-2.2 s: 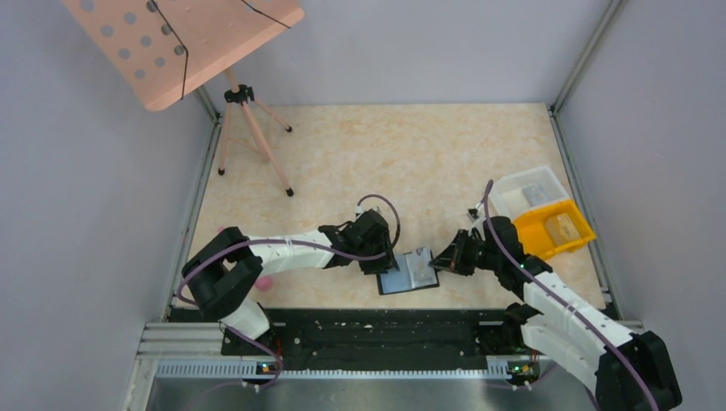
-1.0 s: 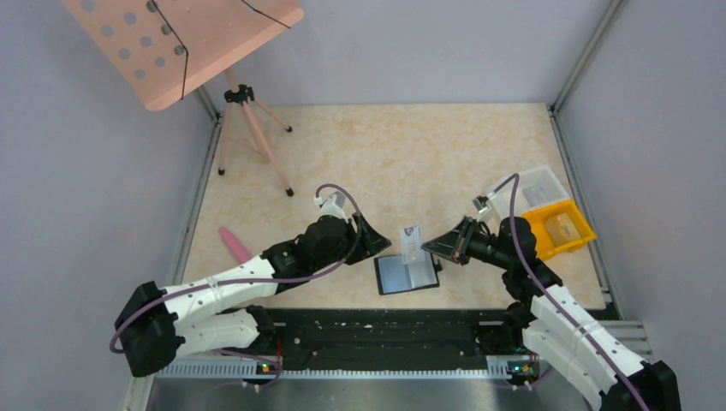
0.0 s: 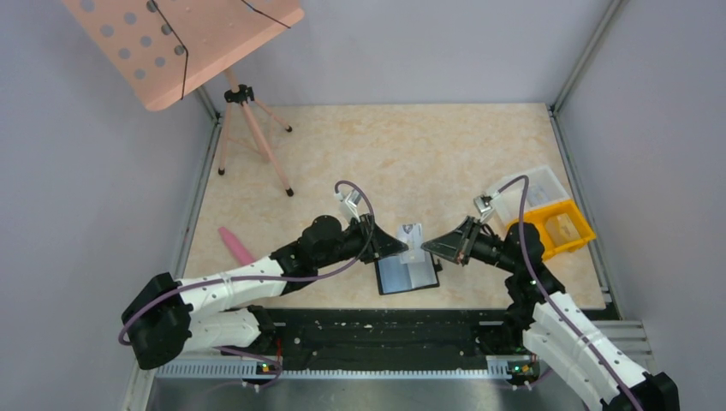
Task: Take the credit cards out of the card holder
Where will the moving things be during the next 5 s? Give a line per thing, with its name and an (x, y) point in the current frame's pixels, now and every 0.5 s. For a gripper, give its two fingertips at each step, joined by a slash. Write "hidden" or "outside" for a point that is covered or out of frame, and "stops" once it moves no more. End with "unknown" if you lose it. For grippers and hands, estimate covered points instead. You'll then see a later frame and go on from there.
silver printed credit card: (411, 243) (403, 255) (399, 277) (405, 284) (408, 283) (416, 256) (445, 221) (494, 205) (540, 191) stops
robot's left gripper: (405, 247)/(407, 246) (398, 252)/(398, 252) (394, 280)/(394, 280) (401, 286)/(401, 286) (401, 284)/(402, 284) (373, 261)/(396, 269) (336, 235)/(366, 244) (314, 229)/(348, 235) (310, 226)/(344, 231) stops
robot's right gripper: (422, 244)/(422, 244) (420, 243)/(425, 243) (413, 247)/(417, 243) (403, 270)/(405, 266) (407, 272)/(407, 272) (420, 241)/(420, 241) (451, 212)/(451, 212) (530, 183)/(530, 183) (551, 184)/(551, 184) stops

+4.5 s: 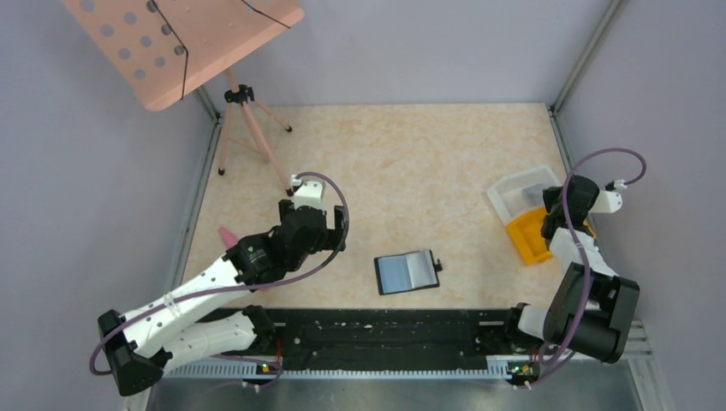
robot's left gripper: (308, 223)/(343, 227) (309, 224)/(344, 228) (311, 226)/(345, 229) (311, 226)/(346, 229) (311, 225)/(346, 229) (309, 224)/(344, 228) (309, 224)/(344, 228) (313, 227)/(347, 230) (324, 238)/(354, 233) (312, 249)/(341, 242) (301, 247)/(330, 241)
robot's right gripper: (552, 189)/(552, 189) (552, 189)/(552, 189) (552, 186)/(552, 186) (551, 185)/(551, 185) (551, 182)/(551, 182) (550, 177)/(551, 181) (554, 181)/(556, 186) (559, 159)/(561, 165) (449, 188)/(456, 191) (393, 263)/(408, 263) (379, 269)/(406, 266)

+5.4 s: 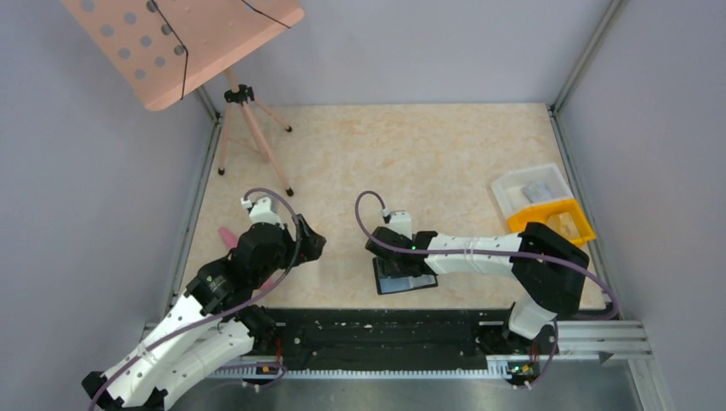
robot's left gripper: (294, 246)/(323, 239) (296, 249)/(325, 242) (301, 249)/(329, 242) (303, 248)/(332, 242) (301, 251)/(330, 244) (300, 250)/(329, 243) (306, 254)/(332, 247) (344, 269)/(360, 265) (365, 273)/(373, 270) (356, 264)/(368, 260) (325, 250)/(343, 244)
robot's right gripper: (384, 271)/(401, 268) (385, 270)/(395, 269) (383, 271)/(401, 269) (386, 274)/(406, 272) (385, 275)/(407, 272) (381, 274)/(400, 272) (384, 274)/(392, 273) (393, 277)/(399, 277) (401, 276)/(405, 276) (397, 274)/(413, 273) (385, 278)/(407, 274)

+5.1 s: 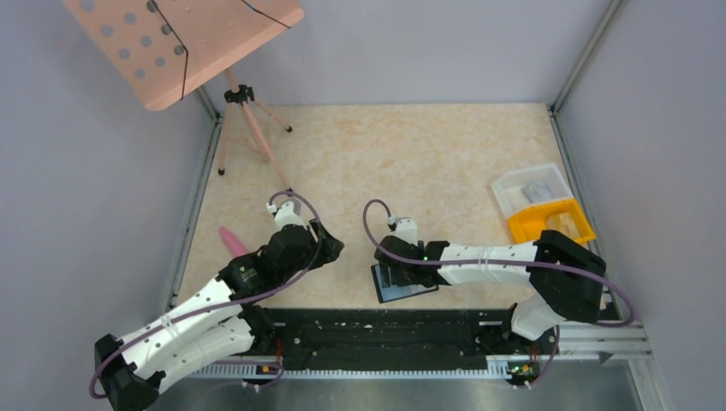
robot's left gripper: (323, 250)/(341, 244) (322, 253)/(340, 246) (344, 263)/(358, 260) (368, 275)/(377, 273) (371, 279)/(378, 278) (380, 278)/(385, 277) (385, 280)/(391, 279) (392, 280)/(397, 279) (406, 276)/(412, 275) (409, 274)/(415, 273) (390, 250)/(398, 248)
robot's right gripper: (385, 278)/(407, 274) (387, 274)/(399, 272) (393, 278)/(397, 278) (399, 277)/(402, 277) (397, 279)/(399, 279) (394, 280)/(396, 280) (393, 280)/(398, 281) (396, 276)/(407, 278) (406, 260)/(420, 261) (404, 270)/(410, 270) (397, 282)/(402, 281)

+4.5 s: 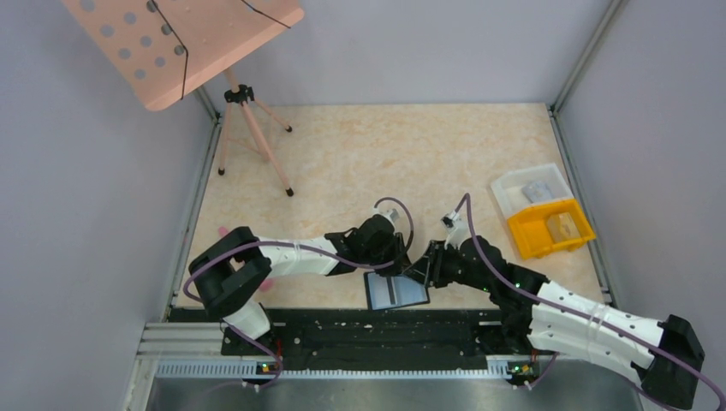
robot's left gripper: (409, 273)/(415, 272) (388, 248)/(396, 246) (360, 277)/(367, 274) (360, 276)/(368, 274) (346, 269)/(356, 266) (370, 280)/(374, 279) (374, 284)/(377, 284) stops
robot's right gripper: (403, 271)/(409, 271) (397, 283)/(402, 282) (397, 291)/(403, 291) (392, 277)/(399, 278) (384, 282)/(397, 281) (390, 284)/(398, 284) (389, 286)/(397, 286) (391, 288)/(398, 289) stops

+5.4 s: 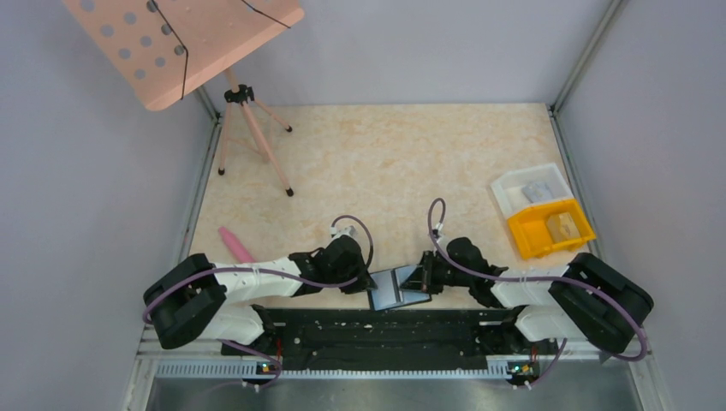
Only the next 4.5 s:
grey credit card with black stripe: (389, 287) (392, 286) (397, 288) (394, 288) (394, 287) (396, 284) (398, 280) (404, 273) (409, 265) (410, 258)
robot's left gripper: (374, 287)/(376, 286) (372, 287)/(374, 287) (372, 287)/(374, 287) (373, 287)/(375, 287) (373, 288)/(375, 287) (374, 288)/(377, 287) (370, 287)/(372, 287) (365, 278)/(377, 276) (383, 256)/(403, 269) (399, 253)/(413, 274)
robot's right gripper: (399, 286)/(399, 286) (404, 285)/(404, 285) (408, 287)/(409, 287) (405, 286)/(408, 287) (404, 287)/(407, 287) (402, 288)/(402, 288) (409, 279)/(409, 279) (415, 271)/(415, 271) (414, 261)/(414, 261) (409, 254)/(409, 254)

